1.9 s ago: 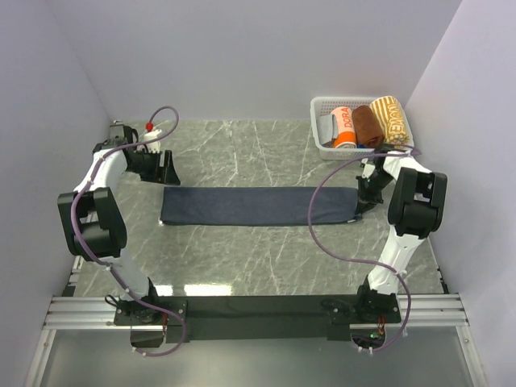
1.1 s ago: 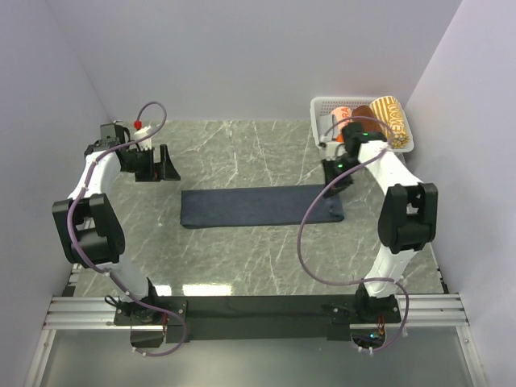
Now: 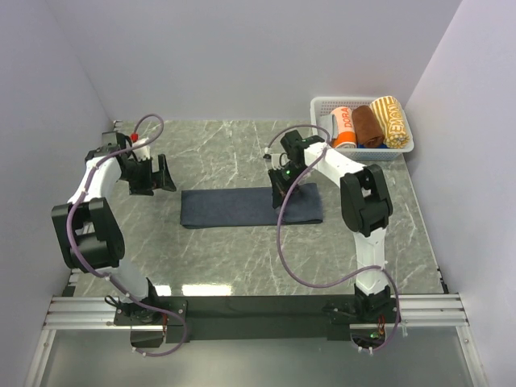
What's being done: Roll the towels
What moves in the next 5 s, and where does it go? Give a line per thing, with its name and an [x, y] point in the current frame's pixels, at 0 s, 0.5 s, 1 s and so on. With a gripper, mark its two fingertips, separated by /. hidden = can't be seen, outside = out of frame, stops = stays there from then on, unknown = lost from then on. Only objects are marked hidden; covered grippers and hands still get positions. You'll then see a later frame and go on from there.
dark blue towel: [252, 206] [252, 206] [252, 206] [251, 203] [251, 199] [251, 197] [237, 201] stops
robot's left gripper: [154, 193]/[175, 189] [169, 198]/[176, 197] [193, 213]/[193, 213] [196, 185]/[196, 185] [196, 174]/[201, 174] [209, 184]/[212, 183] [213, 174]/[216, 174] [201, 164]/[209, 163] [179, 160]/[190, 157] [174, 164]/[186, 162] [203, 192]/[211, 201]
robot's right gripper: [274, 207]/[274, 207] [268, 209]/[275, 208] [307, 198]/[310, 197] [295, 220]/[297, 219] [292, 201]/[297, 199] [297, 216]/[300, 215] [266, 249]/[270, 246] [259, 198]/[262, 196] [234, 230]/[236, 227] [247, 223]/[249, 221] [253, 190]/[258, 188]

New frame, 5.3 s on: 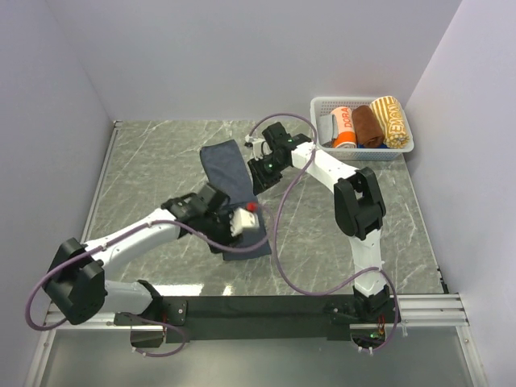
dark blue towel: [235, 202] [235, 202] [235, 200] [234, 195] [232, 191] [231, 191] stops
robot's left gripper: [231, 237]/[232, 250] [238, 249]/[239, 261] [240, 257]/[240, 257] [236, 220]/[236, 220] [228, 210]/[229, 212] [214, 198]/[219, 203] [203, 209]/[210, 220] [224, 227]/[226, 248] [226, 229]/[227, 240] [221, 232]/[222, 233] [221, 232]/[221, 233]
robot's right gripper: [254, 194]/[258, 192] [262, 194]/[266, 193] [267, 192]/[271, 191] [264, 193]/[273, 190] [262, 192]/[269, 191] [250, 206]/[253, 205] [238, 222]/[242, 221] [235, 212]/[238, 211] [236, 219]/[237, 219] [262, 183]/[269, 183] [285, 189]/[300, 170]

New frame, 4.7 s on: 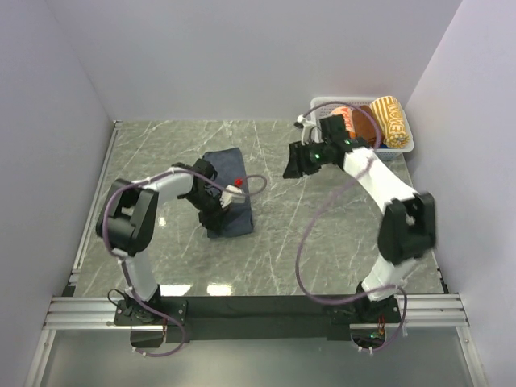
robot's left gripper: [221, 233]/[221, 234] [221, 232]/[221, 232] [223, 233]/[224, 233] [223, 233]/[223, 233] [216, 226]/[218, 226] [175, 193]/[181, 195] [165, 164]/[181, 177] [212, 200]/[217, 228] [225, 209]/[226, 230] [229, 222]/[229, 227] [231, 221]/[230, 224]
robot's right gripper: [283, 176]/[292, 173] [272, 199]/[281, 176] [245, 231]/[243, 209] [239, 234]/[235, 222] [235, 230]/[235, 230] [236, 231]/[236, 231] [236, 228]/[237, 228] [236, 227]/[237, 227] [236, 227]/[236, 227] [236, 227]/[237, 227] [245, 210]/[250, 209]

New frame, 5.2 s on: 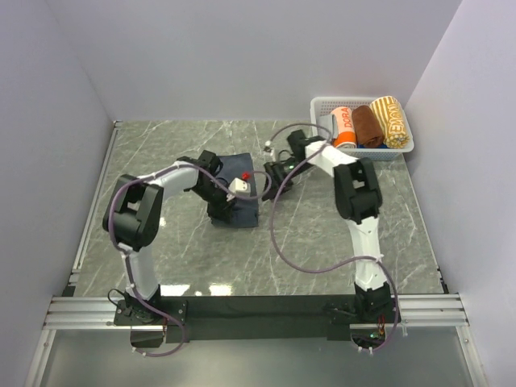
robot's left gripper: [231, 221]/[231, 223] [232, 219]/[233, 220] [232, 219]/[233, 219] [231, 219]/[232, 218] [204, 209]/[207, 208] [189, 196]/[196, 206] [227, 209]/[228, 225] [231, 217]/[230, 218] [230, 218]/[230, 220] [234, 220]/[234, 221] [235, 222]/[236, 222]
robot's right gripper: [262, 200]/[268, 199] [282, 201]/[287, 195] [243, 222]/[243, 204] [241, 219]/[241, 216] [239, 222]/[239, 221] [237, 219]/[238, 219] [238, 218]/[238, 218] [238, 218]/[239, 218] [256, 206]/[263, 202] [284, 199]/[293, 190] [247, 228]/[246, 209]

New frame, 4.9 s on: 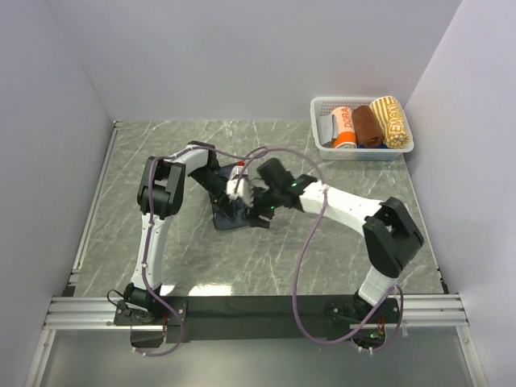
dark blue towel: [232, 198] [228, 200] [224, 202] [222, 205] [223, 206] [226, 206] [227, 206] [226, 209] [225, 213] [224, 215] [221, 217]
robot's left gripper: [236, 221]/[236, 221] [233, 223]/[233, 223] [186, 204]/[190, 204] [200, 215]/[205, 232] [217, 224]/[217, 235] [224, 224]/[224, 228] [227, 223]/[227, 225] [228, 226]/[228, 226] [228, 230]/[229, 229] [218, 220]/[220, 219] [175, 196]/[180, 198]
robot's right gripper: [250, 225]/[251, 206] [240, 224]/[240, 222] [225, 228]/[225, 226] [224, 229]/[224, 227] [224, 233]/[224, 232] [232, 224]/[236, 223] [269, 188]/[279, 182] [258, 214]/[263, 199] [241, 235]/[239, 222] [236, 228]/[236, 228] [230, 232]/[230, 231]

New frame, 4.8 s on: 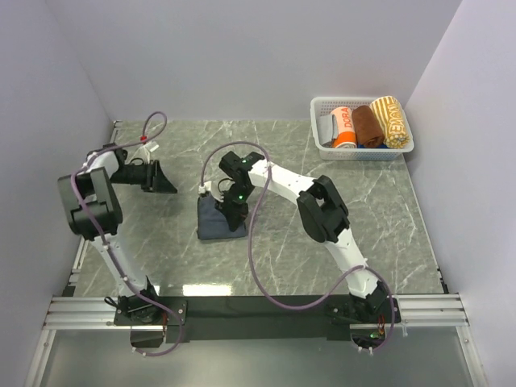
robot's left gripper: [175, 190]/[178, 190] [194, 218]/[200, 232] [220, 231]/[220, 247] [223, 238]/[223, 239] [223, 229]/[223, 229] [222, 225]/[222, 225] [221, 224]/[221, 224] [214, 222]/[215, 221] [173, 193]/[179, 199] [204, 222]/[206, 243] [213, 228]/[213, 232]
robot's right gripper: [232, 231]/[232, 230] [229, 234]/[229, 233] [229, 241]/[230, 241] [238, 233]/[243, 234] [269, 195]/[275, 192] [241, 233]/[243, 212] [231, 236]/[228, 221] [225, 231]/[224, 226] [222, 233]/[221, 229] [223, 235]/[223, 232] [225, 236]/[225, 235]

